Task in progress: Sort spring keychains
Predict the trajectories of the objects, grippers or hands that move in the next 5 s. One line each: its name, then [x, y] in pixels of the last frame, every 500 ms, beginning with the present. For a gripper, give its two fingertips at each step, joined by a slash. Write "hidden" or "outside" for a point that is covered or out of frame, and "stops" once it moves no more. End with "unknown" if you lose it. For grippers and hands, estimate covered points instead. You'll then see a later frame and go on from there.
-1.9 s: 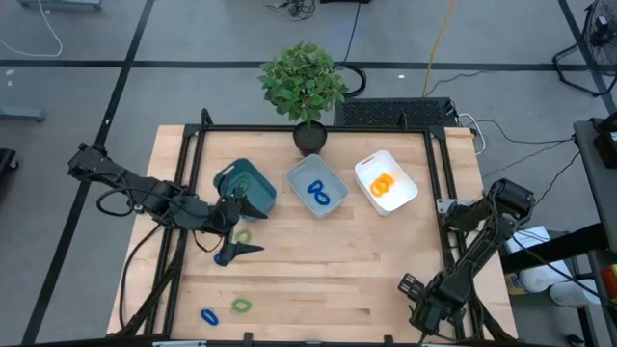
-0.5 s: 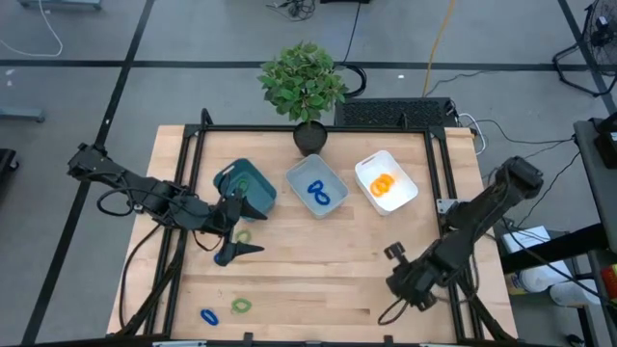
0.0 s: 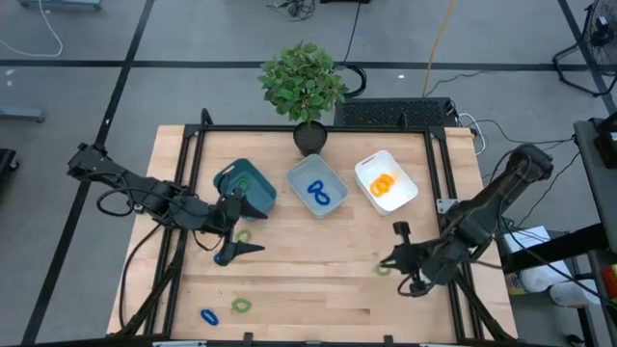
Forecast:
green spring keychain: [383, 269] [366, 244] [349, 231] [332, 225] [321, 223] [319, 222] [319, 223] [303, 219] [283, 213] [267, 202] [260, 194]
robot's left gripper: [269, 217]/[265, 247] [271, 204]/[271, 234] [277, 200]/[276, 231] [298, 203]/[296, 235] [321, 204]/[319, 237] [323, 208]/[323, 232] [323, 224]/[322, 226] [313, 224]/[312, 226] [289, 213]/[288, 216] [268, 203]/[268, 205] [258, 195]/[258, 197]
robot's right gripper: [381, 266]/[381, 266] [369, 238]/[369, 238] [349, 224]/[349, 224] [331, 220]/[331, 220] [320, 217]/[320, 217] [318, 216]/[318, 216] [317, 217]/[317, 215] [316, 224]/[316, 212] [347, 228]/[345, 203] [371, 228]/[367, 205] [374, 231]/[371, 211]

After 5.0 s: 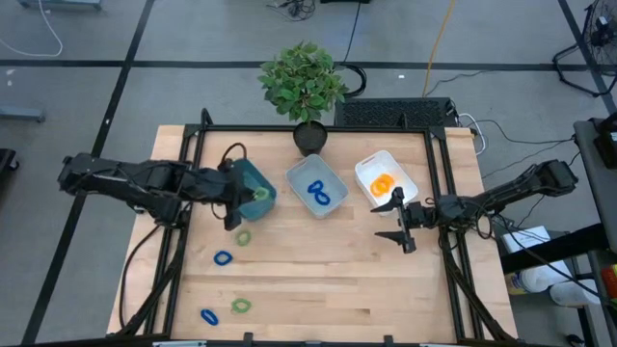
green spring keychain: [260, 194] [258, 195] [256, 196] [252, 181] [253, 181] hidden hidden hidden hidden [252, 200] [252, 200]
robot's left gripper: [258, 195]/[258, 197] [255, 193]/[256, 195] [254, 197]/[254, 199] [250, 183]/[251, 185] [248, 185]/[249, 186] [250, 187]/[251, 188] [249, 195]/[251, 197] [246, 189]/[258, 207] [249, 189]/[255, 205] [242, 211]/[249, 227] [235, 228]/[241, 245]
robot's right gripper: [374, 231]/[371, 211] [375, 234]/[372, 214] [381, 225]/[380, 206] [388, 221]/[387, 202] stops

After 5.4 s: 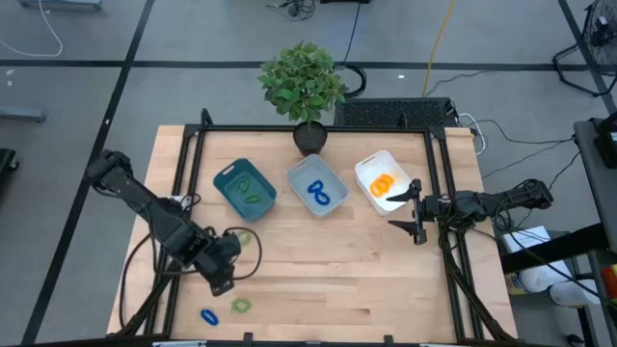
green spring keychain: [241, 306] [241, 306] [241, 306] [241, 306] [241, 306] [242, 304] [248, 301] [256, 297] [264, 294] stops
robot's left gripper: [224, 258]/[230, 275] [224, 278]/[224, 298] [217, 300]/[211, 321] [213, 303]/[205, 323] [215, 307]/[207, 325] [216, 313]/[216, 314] [227, 306]/[227, 306] [225, 285]/[225, 285] [217, 278]/[217, 278] [232, 257]/[232, 257] [266, 221]/[266, 222]

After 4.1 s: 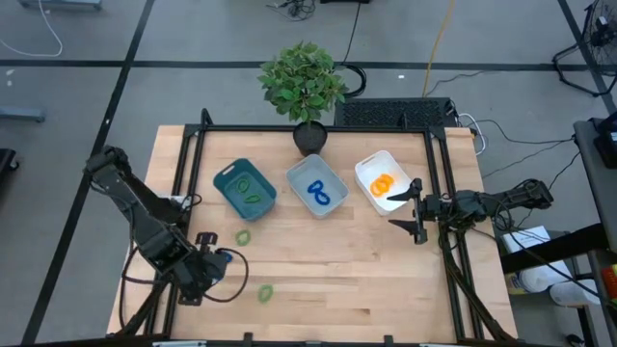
robot's left gripper: [216, 275]/[216, 276] [238, 250]/[238, 250] [275, 214]/[275, 214] [302, 183]/[302, 183] [311, 169]/[311, 169] [317, 181]/[317, 182] [318, 180]/[317, 190] [318, 165]/[316, 189] [306, 180]/[305, 204] [283, 209]/[283, 236] [266, 227]/[273, 254]

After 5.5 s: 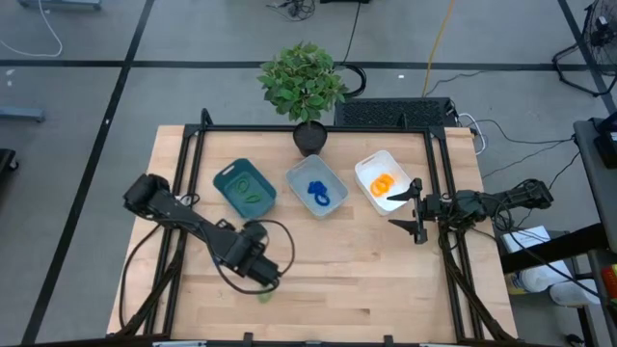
robot's left gripper: [230, 235]/[249, 253] [215, 247]/[236, 261] [221, 258]/[240, 270] [228, 264]/[239, 271] [234, 268]/[235, 268] [243, 269]/[243, 269] [249, 275]/[249, 275] [266, 233]/[266, 233] [289, 203]/[289, 203] [308, 174]/[308, 174] [315, 184]/[315, 184]

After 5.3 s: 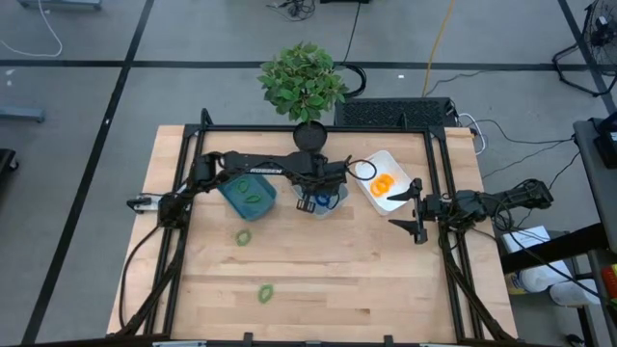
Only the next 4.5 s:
robot's left gripper: [315, 187]/[315, 187] [313, 183]/[312, 187] [312, 172]/[310, 188] [307, 174]/[306, 197] [289, 201]/[293, 226] [259, 241]/[268, 267] [241, 248]/[259, 267] [234, 241]/[253, 256] [239, 236]/[255, 251] [244, 242]/[257, 256]

